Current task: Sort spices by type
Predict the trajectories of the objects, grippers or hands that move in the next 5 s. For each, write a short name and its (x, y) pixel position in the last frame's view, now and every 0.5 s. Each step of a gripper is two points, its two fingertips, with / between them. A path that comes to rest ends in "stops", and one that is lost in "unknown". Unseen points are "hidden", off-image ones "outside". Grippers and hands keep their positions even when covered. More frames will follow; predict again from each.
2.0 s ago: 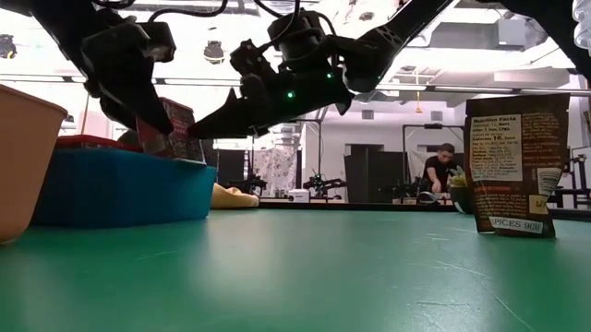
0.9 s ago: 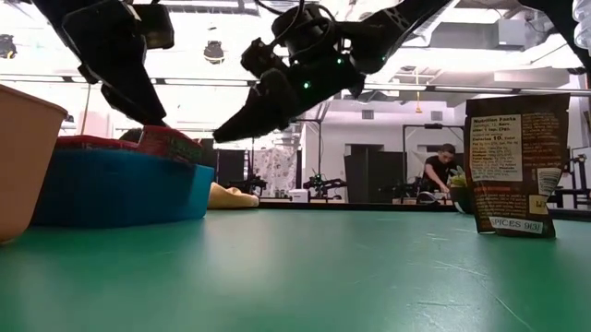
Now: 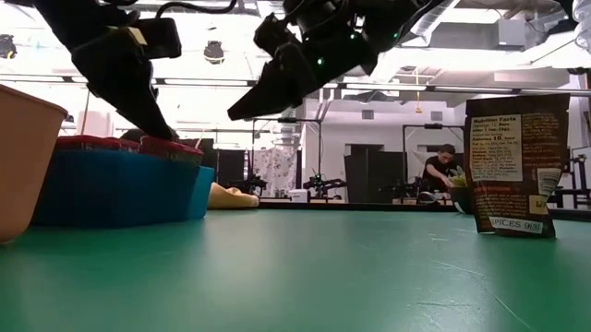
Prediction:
brown spice pouch: (515, 165) (515, 165) (515, 165) (515, 165) (515, 165) (417, 137) (319, 108) (238, 69) (215, 46) (163, 30) (21, 4)
robot's left gripper: (161, 154)/(158, 153) (176, 114)/(175, 104) (194, 91)/(193, 86) (200, 84)/(201, 81) (203, 81)/(204, 77) (202, 83)/(202, 78) (220, 62)/(214, 45) (232, 46)/(229, 20) (237, 53)/(237, 44) (212, 22)/(212, 22) outside
robot's right gripper: (227, 111)/(227, 115) (297, 31)/(288, 43) (412, 85)/(400, 98) (473, 78)/(455, 96) (492, 123)/(472, 128) (489, 127)/(486, 127) (337, 79)/(337, 79) (252, 33)/(252, 34) (234, 12)/(234, 13) (260, 21)/(260, 28) (261, 24)/(262, 33)

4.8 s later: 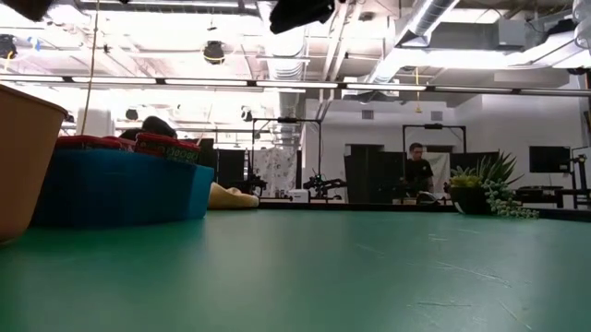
brown spice pouch: (14, 0) (32, 11) (48, 18) (42, 16) (68, 43) (66, 42) (84, 37) (66, 30) hidden (0, 14) (12, 60)
orange plastic bin: (11, 162) (11, 162) (11, 162) (11, 162) (30, 162) (35, 162) stops
robot's left gripper: outside outside outside outside outside outside (120, 13)/outside (105, 11)/outside outside outside outside
robot's right gripper: (274, 23)/(274, 31) outside outside/(160, 4) outside/(122, 3) (140, 44)/(140, 45) (134, 25)/(134, 26) (135, 20)/(135, 21) (130, 10)/(130, 10) outside outside outside

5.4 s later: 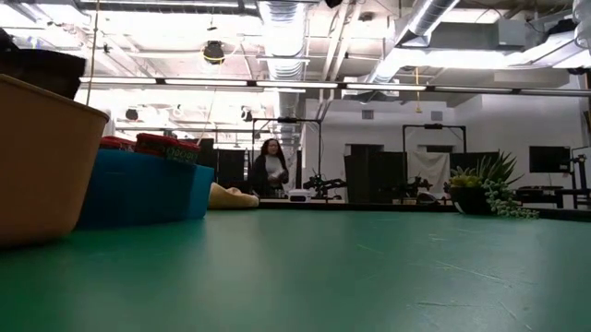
robot's left gripper: outside outside (92, 19)/outside (151, 57)/(136, 41) outside (172, 20)/(167, 8) (173, 62)/(168, 52) (170, 97)/(166, 90) (172, 86)/(169, 79) (172, 86)/(169, 77) (164, 123)/(161, 117)
robot's right gripper: outside outside (337, 4)/(332, 24) (402, 44)/(397, 62) outside/(415, 6) (405, 37)/(406, 51) (413, 62)/(410, 75) (421, 102)/(421, 111) (422, 111)/(421, 119) (431, 151)/(430, 155) (445, 180)/(443, 182)

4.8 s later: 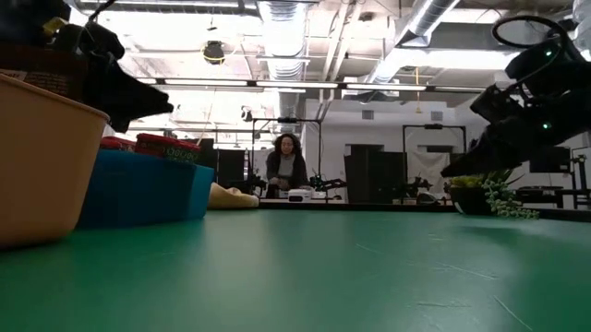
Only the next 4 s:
robot's left gripper: (170, 103)/(166, 95) (151, 154)/(147, 150) (148, 158)/(144, 155) (148, 159)/(144, 156) (148, 159)/(144, 156) (148, 159)/(144, 156) (148, 158)/(144, 155) (153, 150)/(149, 146) (154, 149)/(150, 145)

